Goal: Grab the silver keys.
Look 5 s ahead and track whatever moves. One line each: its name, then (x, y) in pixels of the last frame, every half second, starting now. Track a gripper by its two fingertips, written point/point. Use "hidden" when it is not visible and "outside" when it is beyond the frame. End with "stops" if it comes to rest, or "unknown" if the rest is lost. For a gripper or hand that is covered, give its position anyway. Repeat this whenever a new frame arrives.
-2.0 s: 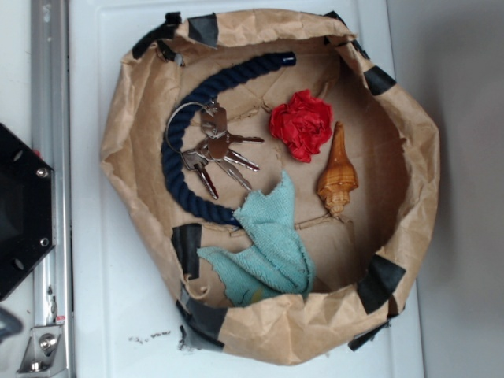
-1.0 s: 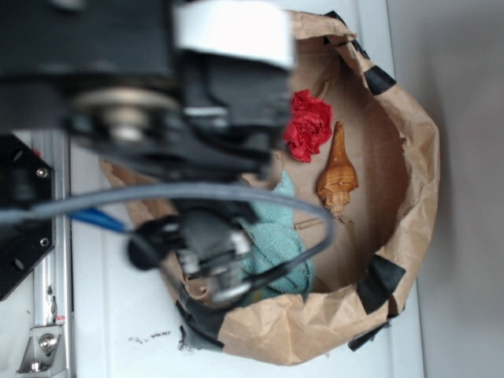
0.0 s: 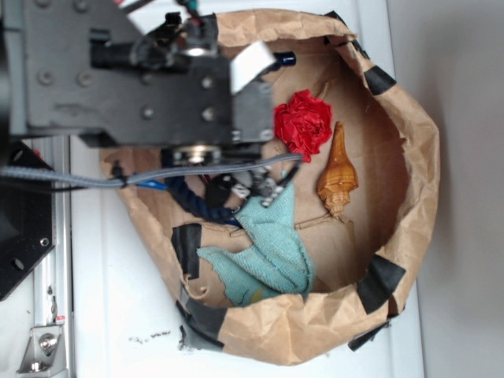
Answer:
bunch of silver keys: (214, 146) (214, 146) (214, 146) (218, 147) (225, 150) stops
robot's right gripper: (208, 134)/(262, 189) (183, 125)/(234, 178) (181, 116)/(227, 172) (182, 102)/(220, 160) (188, 101)/(222, 159) (189, 101)/(222, 158) (186, 89)/(223, 145) (195, 95)/(225, 152) (197, 99)/(223, 153) (201, 111)/(214, 138) (201, 113)/(211, 135)

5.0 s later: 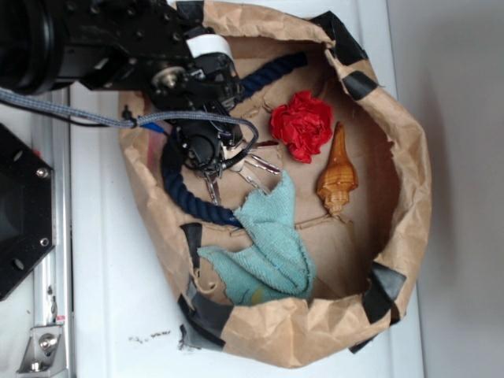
bunch of silver keys: (228, 150) (220, 154) hidden hidden hidden hidden (242, 168) (247, 164) (249, 163) (254, 162) (254, 161)
dark blue rope: (208, 137) (201, 144) (191, 164) (200, 165) (207, 163) (212, 158) (216, 154) stops
red crumpled paper flower: (301, 125) (301, 125) (306, 126) (301, 128) (299, 131) (301, 134) (302, 135) (301, 134) (300, 134) (305, 136) (306, 136)
robot's right gripper: (201, 113)/(211, 135) (195, 118)/(205, 139) (196, 122)/(209, 148) (212, 131)/(224, 156) (214, 126)/(226, 148) (215, 138)/(224, 157) (214, 141)/(224, 161) (198, 127)/(219, 179) (195, 121)/(219, 181) (203, 129)/(219, 166) (210, 131)/(220, 145)

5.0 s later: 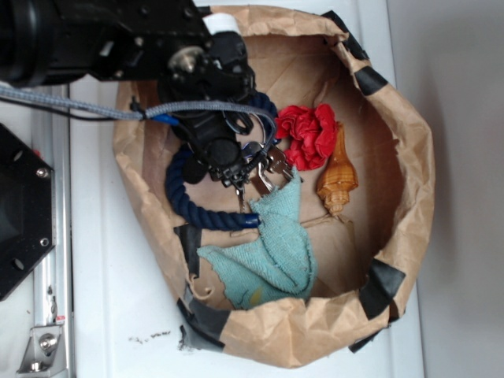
bunch of silver keys: (254, 161) (254, 161) (254, 161) (254, 161) (254, 161) (254, 163) (254, 165) (254, 168) (249, 166) (239, 161) hidden
red crumpled paper flower: (306, 136) (306, 136) (306, 136) (306, 136) (306, 136) (311, 135) (316, 134) (320, 133) stops
robot's right gripper: (210, 131)/(220, 145) (210, 134)/(225, 153) (201, 118)/(238, 162) (204, 107)/(250, 155) (207, 105)/(254, 152) (218, 101)/(261, 146) (229, 110)/(252, 135) (233, 118)/(245, 131) (234, 120)/(246, 133) (234, 131)/(246, 146) (252, 127)/(265, 144)

